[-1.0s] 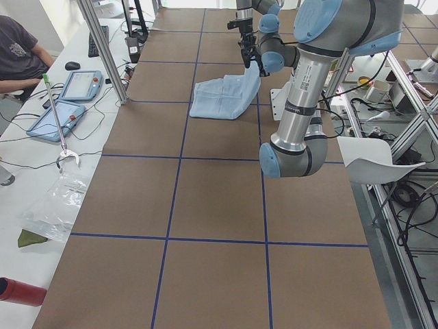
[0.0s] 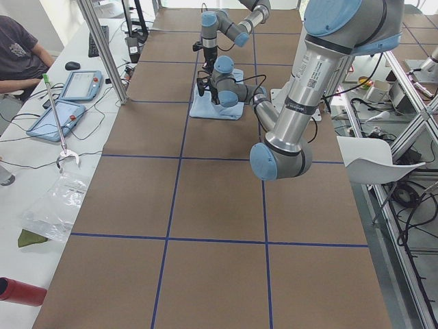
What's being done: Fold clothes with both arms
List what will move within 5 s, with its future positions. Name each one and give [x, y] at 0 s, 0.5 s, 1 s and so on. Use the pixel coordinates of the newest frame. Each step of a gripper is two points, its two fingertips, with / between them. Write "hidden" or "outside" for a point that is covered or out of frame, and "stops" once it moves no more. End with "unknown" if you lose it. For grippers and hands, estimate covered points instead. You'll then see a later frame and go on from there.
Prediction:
robot's left gripper: [213, 101]/[213, 101] [204, 101]/[204, 101] [200, 104]/[199, 102] [199, 108]/[196, 95] [197, 114]/[194, 99] [197, 119]/[195, 103] [197, 122]/[195, 106] [196, 122]/[194, 107] [180, 132]/[180, 115] [156, 169]/[162, 151] [146, 207]/[159, 187]
robot's right gripper: [213, 78]/[213, 78] [205, 83]/[205, 83] [202, 83]/[204, 82] [197, 83]/[206, 78] [202, 87]/[210, 81] [206, 94]/[209, 86] [201, 95]/[202, 86] [190, 89]/[191, 79] [178, 68]/[179, 59] [178, 39]/[178, 32] [188, 20]/[187, 14]

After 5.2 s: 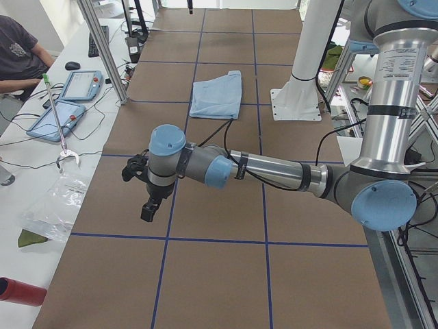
robot's left gripper: [149, 219]/[163, 198] [160, 244]/[172, 221] [170, 247]/[179, 224] [181, 240]/[188, 216] [184, 241]/[191, 217] [184, 240]/[192, 216] [185, 236]/[192, 212] [186, 233]/[193, 208] stops
robot's right gripper: [192, 15]/[190, 9] [202, 9]/[200, 4] [207, 10]/[206, 4] [213, 7]/[214, 1] [218, 6]/[220, 1] stops

